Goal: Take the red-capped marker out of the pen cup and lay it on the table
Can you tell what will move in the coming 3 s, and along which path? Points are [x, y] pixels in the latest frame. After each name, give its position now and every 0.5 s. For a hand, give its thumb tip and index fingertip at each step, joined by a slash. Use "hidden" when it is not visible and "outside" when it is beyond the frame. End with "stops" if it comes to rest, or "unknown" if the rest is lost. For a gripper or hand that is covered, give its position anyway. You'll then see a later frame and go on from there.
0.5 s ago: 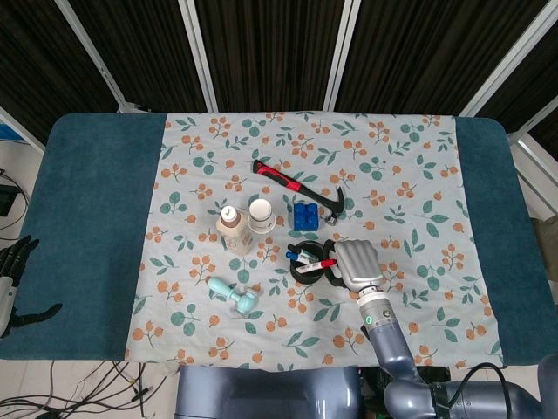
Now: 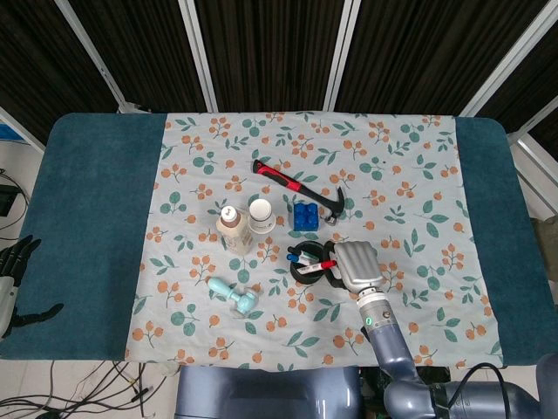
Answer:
red-capped white marker: [316, 266] [318, 267] [321, 263] [363, 243] [389, 262] [401, 280] [402, 279]
right robot hand: [328, 268]/[325, 259] [330, 269]/[328, 260] [334, 265]/[332, 256] [380, 248]/[378, 238] [403, 265]/[405, 247] [413, 284]/[420, 228] [445, 310]/[452, 244]

